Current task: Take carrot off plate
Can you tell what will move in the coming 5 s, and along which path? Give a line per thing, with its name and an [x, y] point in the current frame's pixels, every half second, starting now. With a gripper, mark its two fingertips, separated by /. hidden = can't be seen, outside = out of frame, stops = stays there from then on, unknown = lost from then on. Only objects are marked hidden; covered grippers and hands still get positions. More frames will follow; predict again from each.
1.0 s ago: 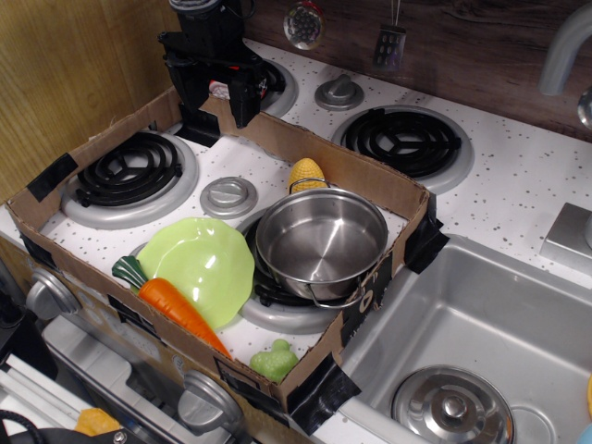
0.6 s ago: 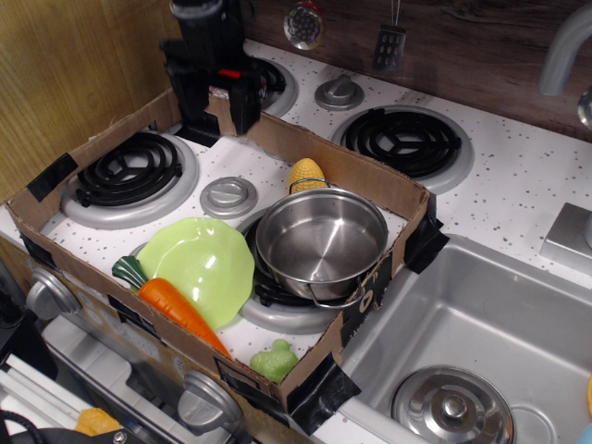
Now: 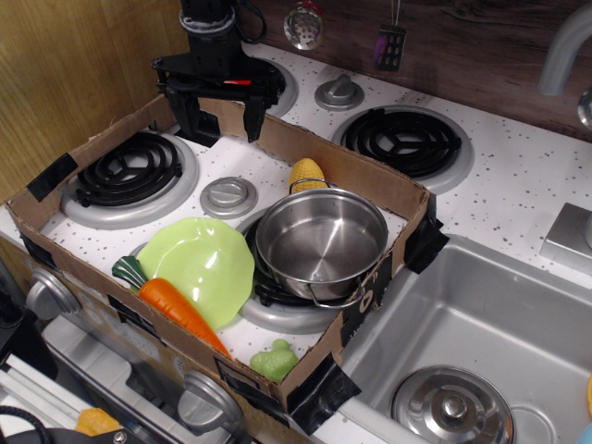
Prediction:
orange toy carrot: [171, 304] [171, 304] [171, 304] [171, 304] [171, 304] [173, 304] [181, 301] [187, 294] [181, 271] [217, 176] [210, 128]
black robot gripper: [189, 135]/[253, 142] [174, 147]/[239, 132] [176, 194]/[230, 158] [176, 246]/[223, 203] [166, 275]/[215, 230] [157, 296]/[205, 250] [154, 304]/[194, 263] [151, 305]/[185, 269] [147, 279]/[181, 248] [184, 178]/[221, 159] [182, 129]/[220, 114]

